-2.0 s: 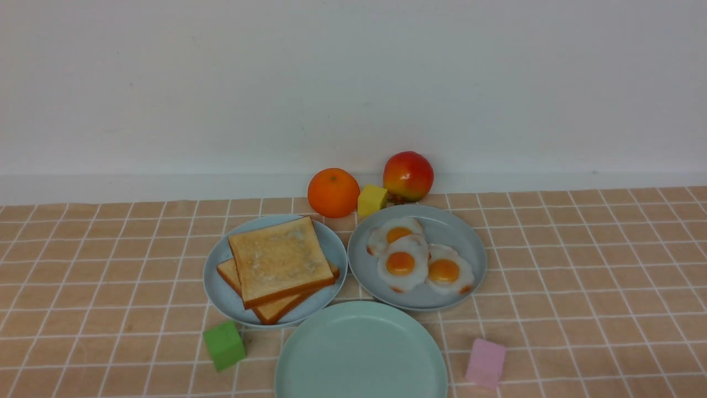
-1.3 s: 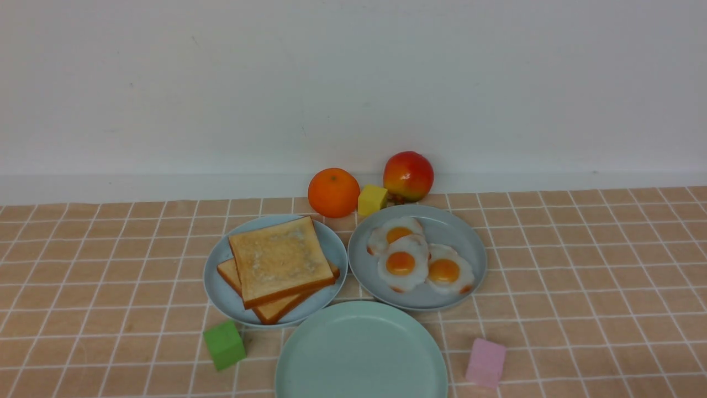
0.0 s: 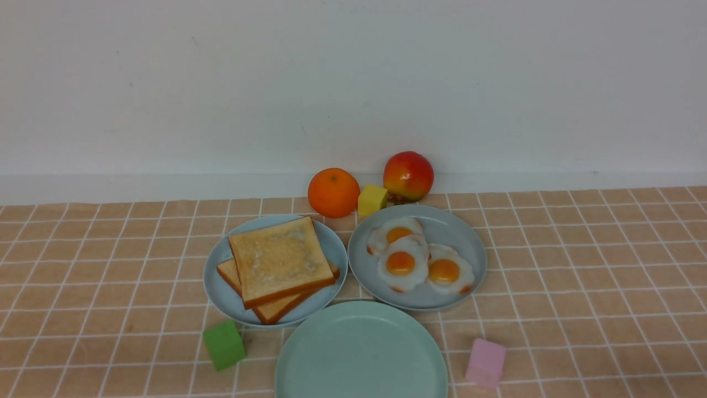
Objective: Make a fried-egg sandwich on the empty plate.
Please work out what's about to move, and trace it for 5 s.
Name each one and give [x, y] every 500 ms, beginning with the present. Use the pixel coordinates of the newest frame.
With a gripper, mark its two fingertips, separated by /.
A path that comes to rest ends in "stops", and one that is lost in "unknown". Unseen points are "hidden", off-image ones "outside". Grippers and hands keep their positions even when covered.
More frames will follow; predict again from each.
slice of toast: [281, 261] [281, 261] [281, 261] [281, 261] [281, 261] [281, 261] [281, 261] [281, 261] [285, 254] [316, 291] [344, 344]
robot's left gripper: outside outside outside [121, 306]/[141, 288] [216, 270]/[238, 256] [230, 296]/[261, 286] [238, 285]/[249, 281] [246, 289]/[246, 289] [242, 259]/[242, 259] [263, 258]/[263, 258] [294, 360]/[294, 360]
robot's right gripper: outside outside outside [574, 267]/[599, 273] [508, 326]/[532, 326] [511, 318]/[535, 317] [515, 320]/[539, 318] [516, 322]/[540, 320] [518, 323]/[541, 321] [521, 323]/[545, 320] [509, 305]/[532, 303]

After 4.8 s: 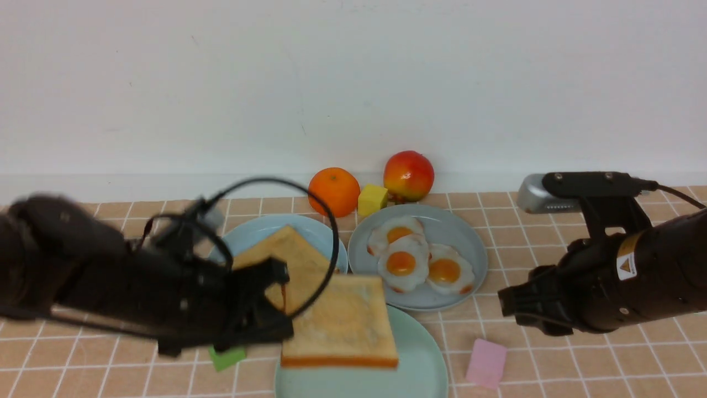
slice of toast: [338, 321] [348, 359] [352, 366] stops
fried egg: [403, 263] [403, 263] [403, 263] [403, 263] [403, 263] [403, 263] [399, 264] [395, 258] [386, 278] [361, 357] [367, 370]
robot's left gripper: [287, 331]/[287, 331] [300, 379]/[300, 378] [286, 371]/[315, 356] [221, 247]/[241, 248] [266, 287]/[266, 287] [268, 285]/[268, 285] [272, 294]/[272, 294] [269, 304]/[269, 304] [253, 311]/[253, 311] [251, 311]/[253, 312] [256, 279]/[263, 279]
robot's right gripper: [515, 313]/[539, 310] [493, 288]/[516, 286] [454, 241]/[490, 239] [423, 242]/[454, 247] [416, 241]/[444, 250] [408, 242]/[434, 254] [408, 248]/[421, 253] [417, 238]/[423, 241] [390, 286]/[397, 288] [362, 336]/[374, 336] [421, 287]/[462, 283]

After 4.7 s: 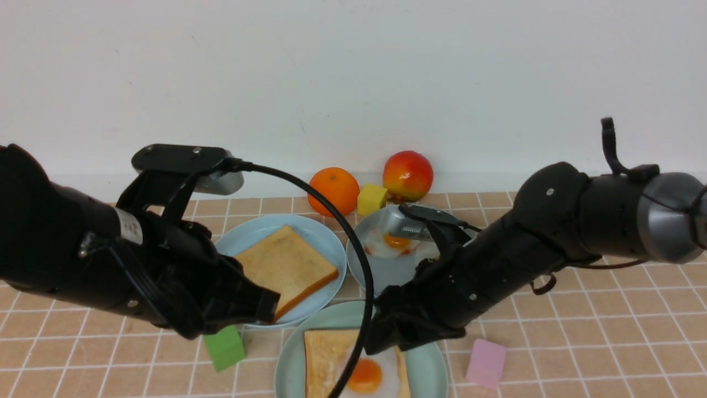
slice of toast: [277, 273] [277, 273] [278, 272] [280, 266] [299, 275] [369, 338] [361, 360] [357, 360] stops
robot's left gripper: [251, 309]/[254, 310] [237, 295]/[256, 288] [221, 285]/[250, 265] [245, 293]/[262, 279] [243, 246]/[246, 244] [326, 337]/[329, 336] [311, 361]/[323, 359] [274, 324]/[311, 324] [176, 386]/[185, 387] outside outside
robot's right gripper: [363, 346]/[391, 343] [472, 259]/[513, 253] [470, 329]/[509, 305] [466, 334]/[505, 309] [471, 351]/[509, 324] [472, 351]/[510, 324] [475, 350]/[508, 327] [551, 357]/[551, 357] [666, 381]/[667, 380] outside outside

